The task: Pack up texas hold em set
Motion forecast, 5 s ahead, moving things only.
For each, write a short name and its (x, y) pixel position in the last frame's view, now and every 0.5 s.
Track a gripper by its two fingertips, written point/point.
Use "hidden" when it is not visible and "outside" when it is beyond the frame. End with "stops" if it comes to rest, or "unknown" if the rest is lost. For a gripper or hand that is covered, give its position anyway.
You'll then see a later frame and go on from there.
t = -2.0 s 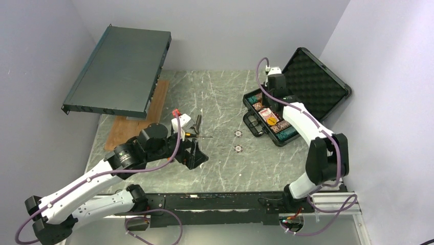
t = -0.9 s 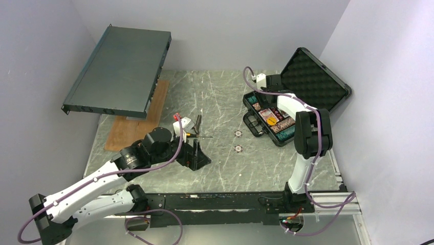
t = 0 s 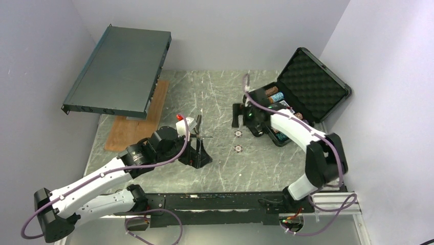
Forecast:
grey and white poker chip: (238, 148) (238, 148) (238, 148) (238, 148) hidden (233, 148) (233, 148) (233, 148) (233, 148) (232, 147) (226, 147)
robot's left gripper: (197, 152)/(212, 159) (196, 153)/(212, 159) (197, 153)/(212, 159) (197, 152)/(212, 158) (192, 147)/(207, 148) (200, 146)/(214, 144) (222, 145)/(238, 145) (225, 144)/(240, 145) (226, 147)/(238, 148) (229, 147)/(235, 148) (223, 145)/(229, 147)
robot's right gripper: (232, 126)/(250, 125) (230, 147)/(243, 144) (233, 151)/(243, 149) (235, 149)/(242, 147) (236, 148)/(239, 147) (238, 142)/(249, 141) (257, 131)/(277, 136) (262, 135)/(282, 140) stops

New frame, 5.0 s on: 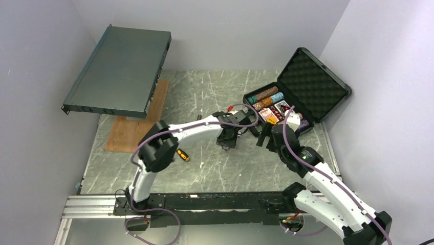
robot's left gripper: (223, 145)/(229, 146) (217, 138)/(223, 141) (219, 133)/(224, 138) (218, 134)/(223, 139) (217, 133)/(225, 142) (196, 132)/(212, 144) (191, 147)/(205, 159) (192, 150)/(205, 161) stops
robot's right gripper: (260, 136)/(280, 141) (258, 128)/(273, 137) (227, 126)/(233, 132) (218, 134)/(221, 136) (220, 139)/(220, 139) (264, 119)/(264, 119) (279, 123)/(280, 123) (278, 120)/(279, 120) (280, 126)/(280, 126) (278, 128)/(282, 126) (277, 122)/(282, 120)

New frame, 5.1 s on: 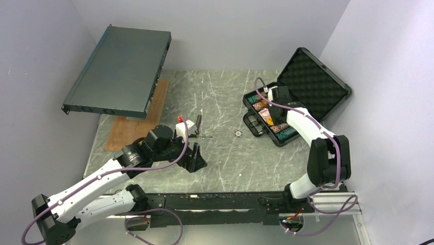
robot's left gripper: (194, 153)/(207, 164) (194, 153)/(207, 164) (194, 154)/(207, 164) (194, 154)/(207, 164) (194, 154)/(207, 164) (194, 154)/(207, 164) (194, 154)/(208, 163) (194, 154)/(208, 163) (194, 154)/(207, 163) (197, 154)/(211, 162) (224, 137)/(239, 143)
robot's right gripper: (277, 122)/(281, 120) (280, 126)/(281, 125) (276, 123)/(278, 122) (274, 124)/(279, 123) (276, 124)/(277, 123) (275, 122)/(278, 122) (277, 125)/(278, 124) (276, 119)/(280, 119) (278, 125)/(278, 125) (262, 114)/(279, 112) (272, 119)/(291, 125)

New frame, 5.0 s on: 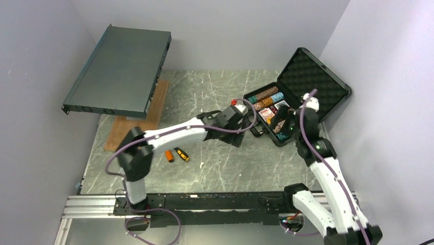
robot's left gripper: (224, 137)/(239, 143) (229, 133)/(243, 140) (233, 132)/(244, 138) (234, 131)/(242, 135) (235, 133)/(243, 137) (236, 132)/(242, 135) (231, 134)/(237, 137) (220, 129)/(226, 133) (210, 135)/(215, 140) (210, 138)/(214, 143) (211, 140)/(215, 145)
robot's right gripper: (272, 119)/(292, 126) (285, 123)/(305, 132) (284, 125)/(304, 133) (283, 126)/(302, 133) (282, 126)/(302, 133) (281, 126)/(301, 134) (279, 126)/(298, 134) (275, 125)/(294, 133) (239, 122)/(251, 127) (216, 132)/(222, 136) (210, 142)/(213, 144)

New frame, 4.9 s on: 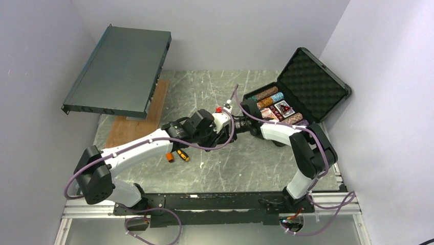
robot's left gripper: (210, 140)/(215, 145) (210, 141)/(216, 147) (193, 128)/(210, 141) (189, 137)/(205, 148) (190, 139)/(206, 150) (191, 139)/(207, 150) (191, 139)/(208, 149) (192, 139)/(208, 150) (191, 139)/(206, 150) (192, 142)/(206, 154) (194, 140)/(209, 152)
robot's right gripper: (210, 141)/(213, 143) (211, 145)/(211, 146) (237, 117)/(237, 117) (260, 102)/(260, 102) (255, 105)/(256, 105) (255, 107)/(255, 107) (256, 107)/(256, 106) (253, 105)/(258, 103) (289, 80)/(308, 79) (324, 77)/(339, 72) (327, 75)/(339, 71)

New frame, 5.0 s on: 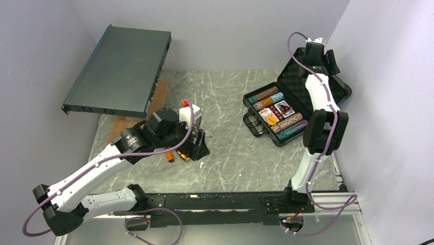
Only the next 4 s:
black hinged poker case: (296, 97) (296, 97) (294, 98) (289, 100) (282, 105) (280, 111) stops
robot's left gripper: (194, 140)/(209, 152) (196, 139)/(211, 150) (196, 139)/(211, 151) (190, 148)/(204, 158) (187, 149)/(201, 159) (196, 149)/(211, 157) (221, 148)/(234, 151) (239, 134)/(248, 132) (247, 130)/(253, 127)
robot's right gripper: (327, 75)/(339, 72) (331, 80)/(341, 77) (333, 79)/(334, 78) (311, 86)/(313, 85) (292, 100)/(295, 99) (270, 124)/(279, 123) (264, 112)/(265, 113) (268, 113)/(269, 114) (269, 113)/(270, 114)

